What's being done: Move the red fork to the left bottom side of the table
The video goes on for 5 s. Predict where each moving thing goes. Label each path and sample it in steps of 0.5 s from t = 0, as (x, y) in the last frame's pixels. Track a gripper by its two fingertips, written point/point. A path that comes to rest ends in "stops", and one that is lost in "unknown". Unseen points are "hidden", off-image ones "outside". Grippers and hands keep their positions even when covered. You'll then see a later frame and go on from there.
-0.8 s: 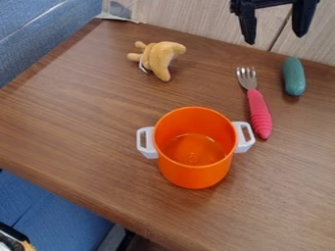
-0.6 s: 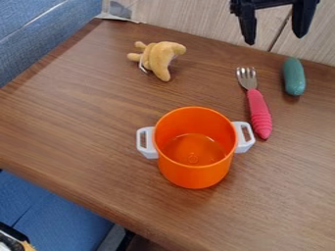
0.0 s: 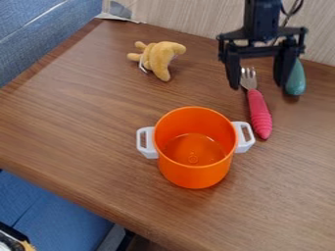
fork with red handle: (256, 103) (256, 103) (259, 105) (258, 91) (206, 65) (143, 38) (102, 37) (93, 73) (85, 109) (78, 138) (78, 138)
black robot gripper: (235, 89)/(280, 86) (240, 103)/(277, 103) (247, 108)/(273, 107) (248, 97)/(269, 94) (196, 72)/(217, 66) (131, 46)/(153, 37) (90, 45)/(112, 33) (82, 80)/(106, 68) (75, 114)/(100, 103) (67, 139)/(96, 128) (57, 123)/(103, 108)

